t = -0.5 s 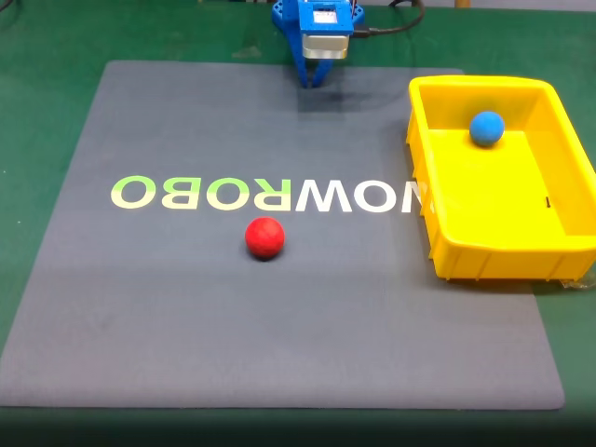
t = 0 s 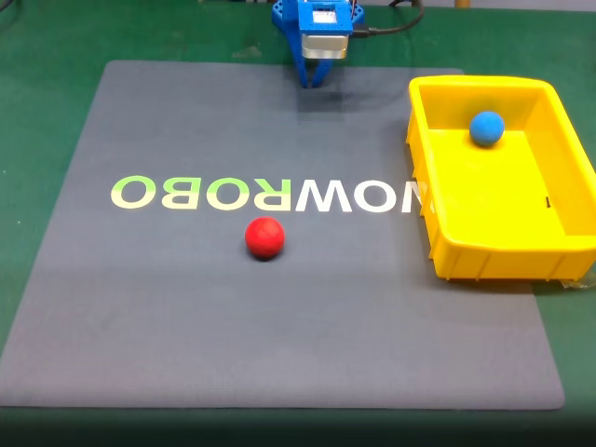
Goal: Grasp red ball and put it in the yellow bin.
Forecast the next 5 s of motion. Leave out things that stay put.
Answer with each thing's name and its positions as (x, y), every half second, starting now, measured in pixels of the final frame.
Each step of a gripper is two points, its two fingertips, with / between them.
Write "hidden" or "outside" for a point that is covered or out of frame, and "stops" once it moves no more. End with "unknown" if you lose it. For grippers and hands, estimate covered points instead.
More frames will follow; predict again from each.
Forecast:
red ball: (264, 237) (264, 237) (264, 237) (264, 237) (264, 237) (264, 237) (264, 237) (254, 237) (248, 237) (319, 180) (440, 84)
blue gripper: (305, 87)/(314, 86) (293, 82)/(331, 81) (280, 77)/(348, 77) (233, 99)/(315, 104) (203, 159)/(289, 165) (210, 213)/(298, 220) (225, 237)/(308, 240) (231, 245)/(280, 250) (232, 249)/(265, 254) (303, 196)/(338, 195) (421, 106)/(465, 95)

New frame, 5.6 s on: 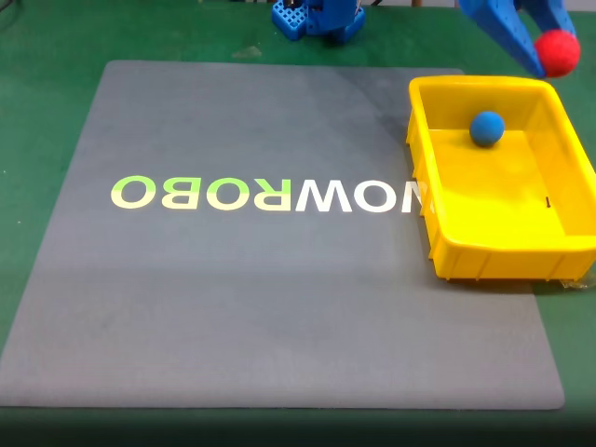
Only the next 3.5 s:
red ball: (556, 53) (510, 168) (532, 180) (529, 187) stops
blue gripper: (542, 76)/(575, 56) (543, 77)/(594, 49) (523, 65)/(582, 34) (497, 46)/(562, 19) outside (310, 83)/(319, 81) (308, 89)/(318, 88) (307, 88)/(317, 88)

